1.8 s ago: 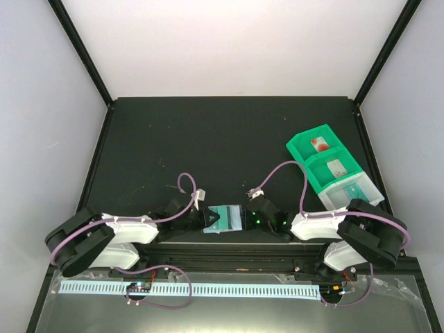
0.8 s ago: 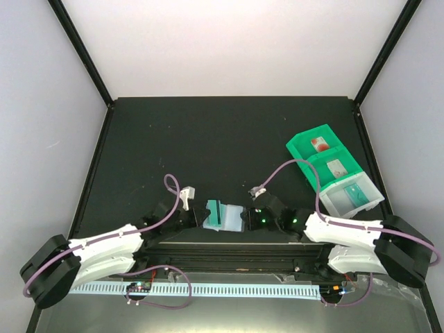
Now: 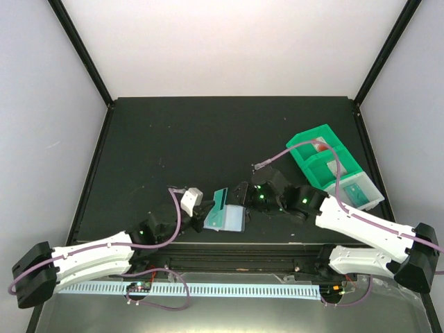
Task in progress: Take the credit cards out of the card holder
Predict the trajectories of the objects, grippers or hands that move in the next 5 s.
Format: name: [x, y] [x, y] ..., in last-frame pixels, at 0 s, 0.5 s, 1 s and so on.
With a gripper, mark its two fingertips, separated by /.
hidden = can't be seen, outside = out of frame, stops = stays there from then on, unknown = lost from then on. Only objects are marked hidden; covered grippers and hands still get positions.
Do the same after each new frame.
teal credit card: [220, 200] [224, 204] [227, 205] [240, 192] [253, 179] [283, 162] [321, 166] [350, 177] [354, 191] stops
robot's left gripper: [213, 201]/[214, 202] [219, 204]/[220, 205] [221, 209]/[222, 209] [209, 198]/[226, 212] [207, 194]/[226, 200] [201, 188]/[220, 194] [193, 191]/[214, 201] [195, 193]/[216, 203] stops
robot's right gripper: [231, 193]/[241, 196] [227, 191]/[237, 197] [228, 197]/[230, 198] [240, 196]/[240, 196] [258, 180]/[258, 180] [287, 161]/[287, 161] [327, 164]/[327, 164] [358, 177]/[358, 177] [361, 196]/[361, 196] [358, 187]/[358, 187] [359, 188]/[359, 188]

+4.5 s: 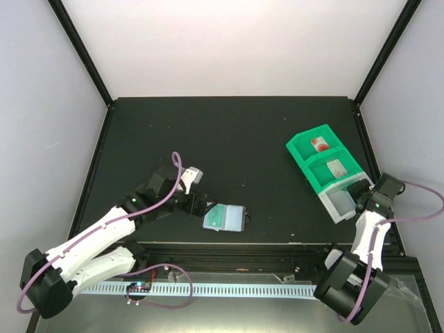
card holder with clear sleeves: [225, 218] [225, 218] [225, 218] [225, 218] [225, 218] [225, 218] [225, 218] [228, 219] [234, 220] stops
teal credit card: [354, 193] [356, 193] [357, 195] [358, 197] [360, 199] stops
teal credit card: [216, 216] [216, 216] [216, 216] [216, 216] [216, 216] [216, 216] [216, 216] [220, 217] [226, 219] stops
robot's left gripper: [198, 193]/[217, 202] [197, 192]/[216, 201] [196, 192]/[215, 201] [196, 192]/[215, 200] [192, 196]/[213, 202] [195, 198]/[214, 204] [203, 203]/[217, 205] [207, 213]/[214, 213] [216, 219]/[221, 219] [220, 218]/[223, 217] [222, 222]/[223, 222]
robot's right gripper: [358, 187]/[358, 187] [359, 188]/[359, 188] [365, 188]/[368, 194] [368, 193]/[372, 202] [372, 184]/[376, 197] [329, 177]/[337, 185] [292, 185]/[300, 189] [265, 197]/[273, 198] [250, 207]/[257, 207] [238, 215]/[244, 214] [235, 218]/[239, 218]

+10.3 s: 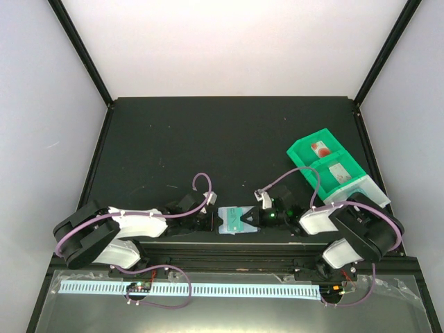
teal credit card: [235, 219] [235, 219] [243, 214] [249, 209] [243, 205] [231, 206] [227, 207] [224, 211] [223, 226] [224, 244] [226, 246]
robot's left gripper: [220, 221]/[221, 221] [220, 221]/[221, 221] [220, 221]/[221, 221] [218, 220]/[221, 220] [207, 213]/[220, 212] [216, 207]/[223, 207] [220, 206]/[221, 206] [218, 208]/[219, 208] [217, 221]/[217, 221] [219, 240]/[219, 240] [221, 242]/[221, 242]
robot's right gripper: [241, 218]/[243, 219] [240, 218]/[240, 218] [248, 213]/[248, 213] [256, 208]/[256, 208] [251, 203]/[251, 203] [237, 205]/[237, 205] [235, 205]/[235, 205] [235, 207]/[237, 207] [239, 211]/[240, 208] [238, 224]/[239, 222] [235, 226]/[235, 224]

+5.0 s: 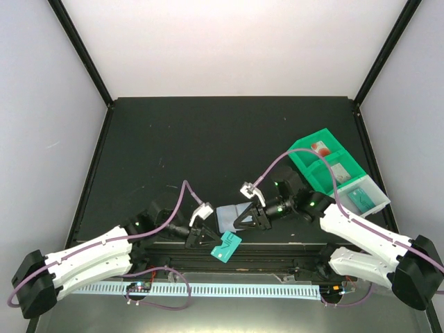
teal credit card: [226, 246] [227, 246] [227, 246] [227, 246] [225, 241] [230, 221] [259, 190] [302, 171] [344, 175] [357, 192] [357, 196]
robot's left gripper: [221, 242]/[221, 242] [222, 241]/[222, 242] [222, 241]/[222, 242] [222, 241]/[222, 242] [222, 233]/[223, 241] [208, 209]/[221, 222] [194, 197]/[213, 208] [191, 193]/[212, 207] [196, 196]/[215, 211] stops
robot's right gripper: [235, 226]/[235, 224] [233, 232]/[234, 230] [233, 233]/[233, 233] [233, 236]/[233, 234] [232, 233]/[232, 233] [235, 210]/[235, 210] [269, 185]/[269, 185] [309, 168]/[309, 168] [353, 173]/[353, 173] [372, 181]/[372, 181] [366, 184]/[366, 184]

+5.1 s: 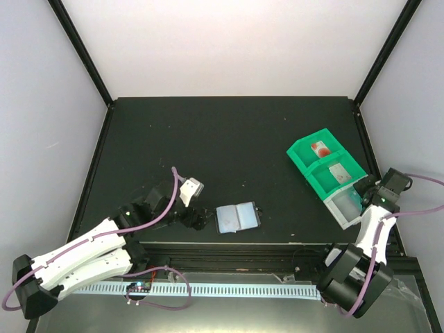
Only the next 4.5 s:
card holder with clear sleeves: [238, 218] [238, 218] [238, 218] [238, 218] [238, 218] [238, 218] [238, 218] [235, 219] [230, 219] [228, 220]
robot's left gripper: [196, 198]/[215, 213] [197, 199]/[216, 213] [199, 201]/[217, 215] [198, 201]/[217, 216] [198, 202]/[217, 216] [205, 205]/[224, 213] [214, 214]/[232, 216] [218, 214]/[235, 214] [214, 215]/[232, 215] [211, 215]/[229, 215]
robot's right gripper: [366, 185]/[366, 185] [363, 184]/[363, 184] [363, 185]/[366, 188] [369, 182]/[374, 189] [360, 170]/[367, 179] [300, 166]/[308, 170] [262, 199]/[271, 200] [252, 210]/[261, 210] [250, 220]/[256, 219] [252, 217]/[256, 216]

